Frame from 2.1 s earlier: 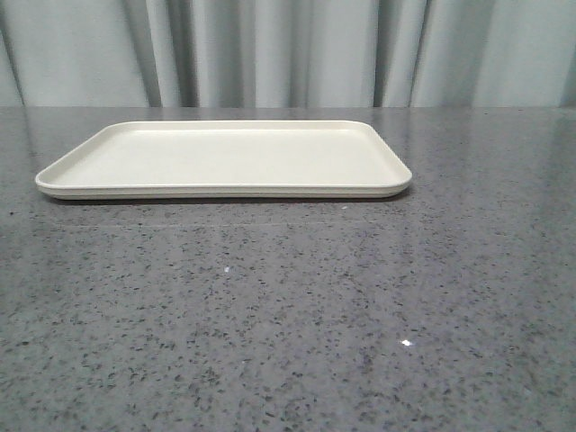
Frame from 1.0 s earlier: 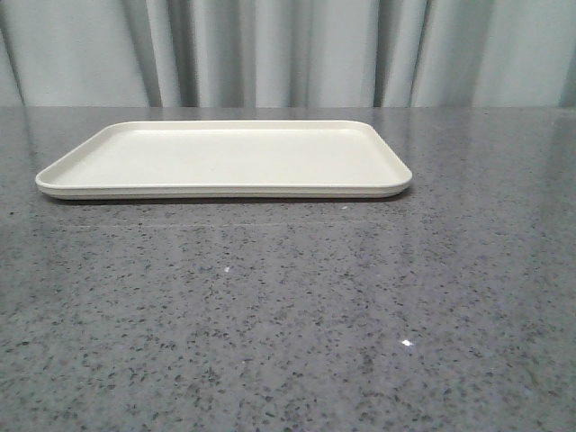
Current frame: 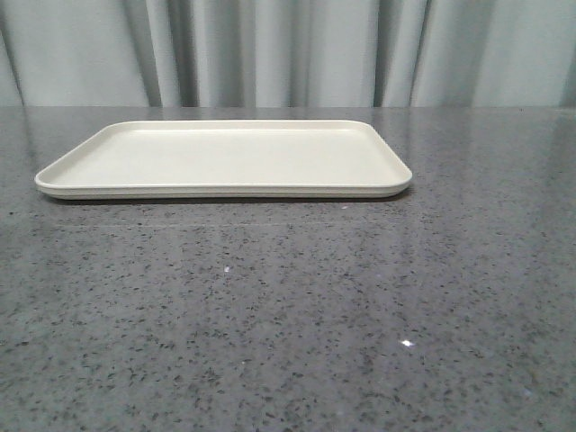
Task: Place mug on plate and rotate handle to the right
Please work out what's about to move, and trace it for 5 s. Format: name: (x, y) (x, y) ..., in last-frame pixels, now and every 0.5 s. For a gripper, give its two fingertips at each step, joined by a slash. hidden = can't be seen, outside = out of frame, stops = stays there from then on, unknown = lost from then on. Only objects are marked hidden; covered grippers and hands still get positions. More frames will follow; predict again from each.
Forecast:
white smiley mug with black handle: hidden hidden hidden hidden hidden hidden hidden hidden hidden (122, 57) (226, 83)
left gripper: outside outside outside outside outside outside outside outside outside (47, 21)/(60, 17) (171, 63)/(184, 59)

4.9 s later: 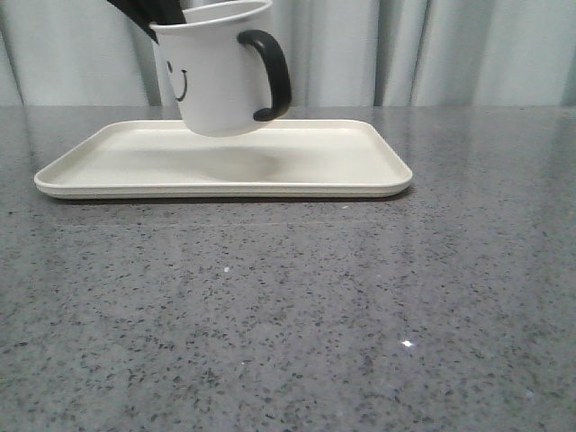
white smiley mug with black handle: (222, 68) (236, 121) (235, 121) (236, 122) stops
left gripper: (166, 49)/(178, 44) (184, 100)/(198, 97) (184, 100)/(199, 97) outside outside outside outside outside outside outside outside

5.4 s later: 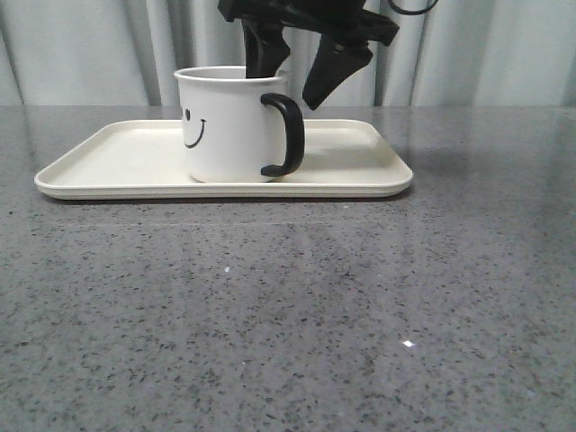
white smiley mug with black handle: (239, 124) (243, 110) (248, 97) (250, 88) (239, 100) (233, 112) (234, 118) (231, 122) stops
right gripper: (256, 99)/(311, 108) (254, 85)/(292, 90) (251, 71)/(273, 71) (246, 63)/(255, 60) (235, 78)/(244, 75) (229, 91)/(238, 88) (231, 97)/(240, 94) (229, 98)/(248, 92) (236, 31)/(259, 23) outside outside

